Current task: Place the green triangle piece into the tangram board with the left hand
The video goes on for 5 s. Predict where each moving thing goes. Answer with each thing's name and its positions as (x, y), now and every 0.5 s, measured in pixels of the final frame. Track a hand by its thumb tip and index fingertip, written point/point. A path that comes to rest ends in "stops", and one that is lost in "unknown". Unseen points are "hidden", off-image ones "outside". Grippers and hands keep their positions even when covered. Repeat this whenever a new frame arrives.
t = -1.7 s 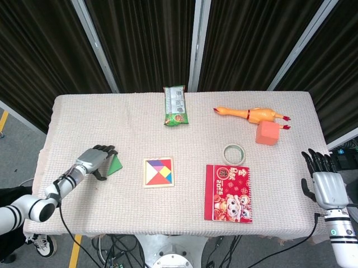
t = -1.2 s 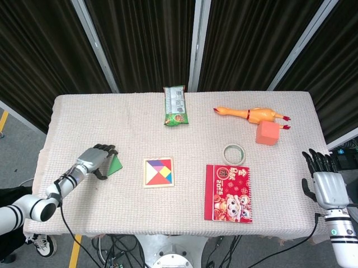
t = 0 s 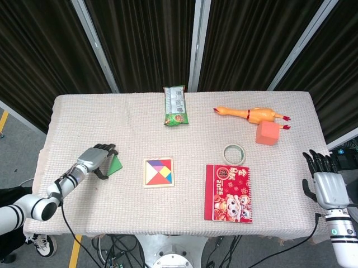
green triangle piece: (115, 165) (114, 165) (116, 165) (119, 164) (122, 165) (128, 166) (139, 170) (143, 171) (145, 171) (147, 172) (148, 173)
left robot hand: (107, 178)/(117, 154) (106, 177)/(116, 154) (109, 177)/(118, 153) (112, 176)/(120, 153) (116, 177)/(124, 154) (123, 178)/(129, 154) (135, 184)/(140, 159) (139, 184)/(143, 160) (142, 184)/(145, 161) (143, 184)/(147, 161) (144, 186)/(148, 162)

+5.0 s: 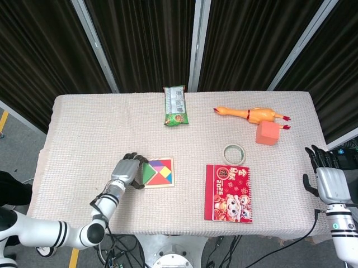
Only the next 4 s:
left robot hand: (144, 186)/(148, 162) (146, 187)/(150, 163) (147, 187)/(151, 162) (147, 187)/(151, 159) (142, 185)/(146, 155) (143, 187)/(147, 157) (147, 191)/(152, 161) (149, 193)/(155, 163) (130, 175)/(134, 143)

